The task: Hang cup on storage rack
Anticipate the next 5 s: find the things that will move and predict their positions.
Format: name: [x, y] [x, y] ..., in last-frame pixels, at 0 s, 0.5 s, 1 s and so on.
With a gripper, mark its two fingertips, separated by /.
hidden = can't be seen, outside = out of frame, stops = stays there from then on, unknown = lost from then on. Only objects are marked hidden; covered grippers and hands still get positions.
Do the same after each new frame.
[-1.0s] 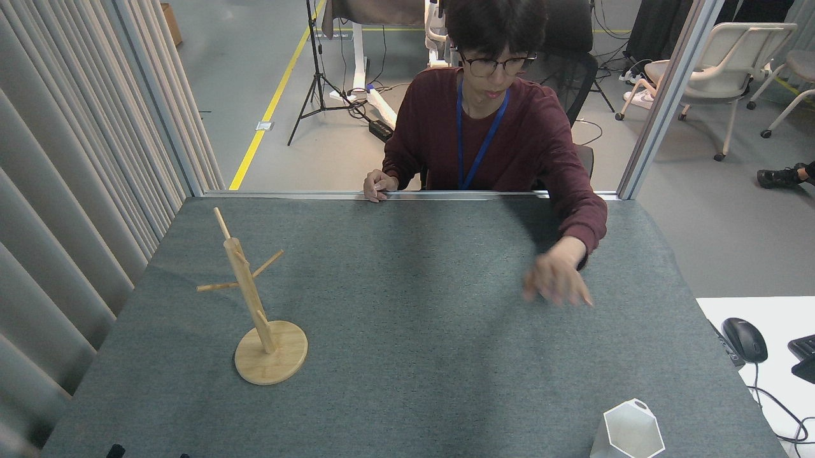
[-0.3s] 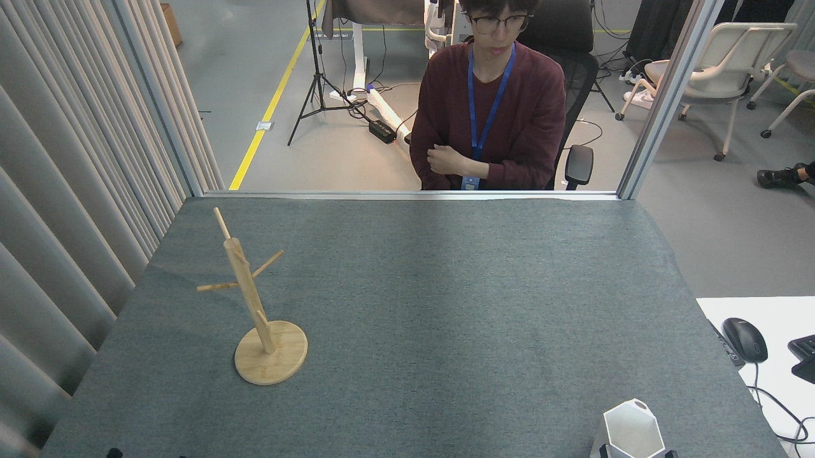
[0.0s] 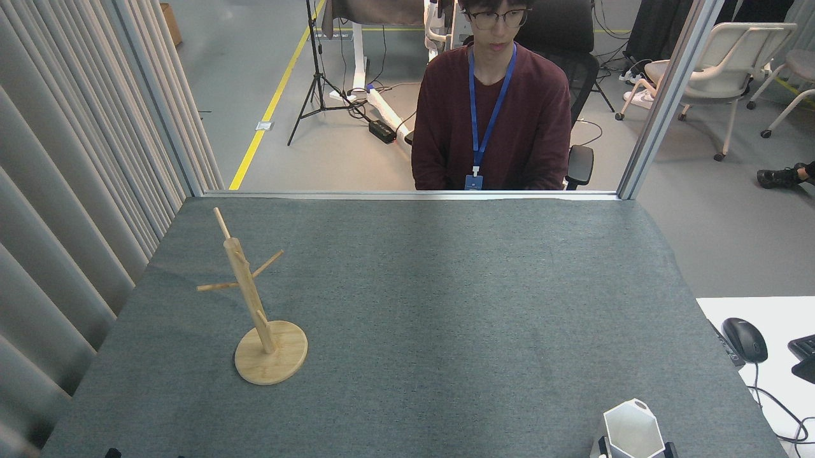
white hexagonal cup: [628, 435] [639, 415] [527, 324] [425, 332] [390, 353] [372, 371] [372, 371] [370, 371] [302, 375] [173, 338] [183, 308]
robot's left gripper: [121, 447]/[182, 453] [145, 436]/[204, 446] [319, 371]/[368, 404] [362, 363]/[408, 399] [363, 355]/[409, 391] [364, 351]/[409, 385] [385, 357]/[393, 364] [385, 357]/[394, 364] [335, 369]/[344, 375] [168, 321]/[180, 324] [174, 291]/[186, 295]
robot's right gripper: [662, 440]/[604, 437] [650, 408]/[614, 406] [536, 313]/[498, 317] [434, 325]/[395, 338] [402, 343]/[363, 360] [384, 365]/[345, 386] [398, 368]/[337, 401] [400, 339]/[335, 373] [612, 341]/[553, 333] [635, 429]/[573, 430] [633, 428]/[571, 429]

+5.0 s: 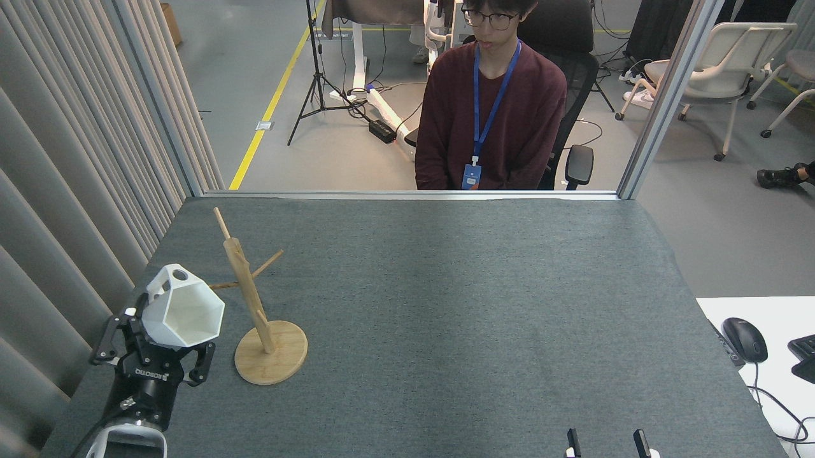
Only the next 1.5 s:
white hexagonal cup: [182, 308] [210, 312] [223, 310] [225, 313]
robot's left gripper: [173, 291]/[185, 295] [202, 296]/[213, 301] [191, 290]/[243, 313] [209, 339]/[261, 362]

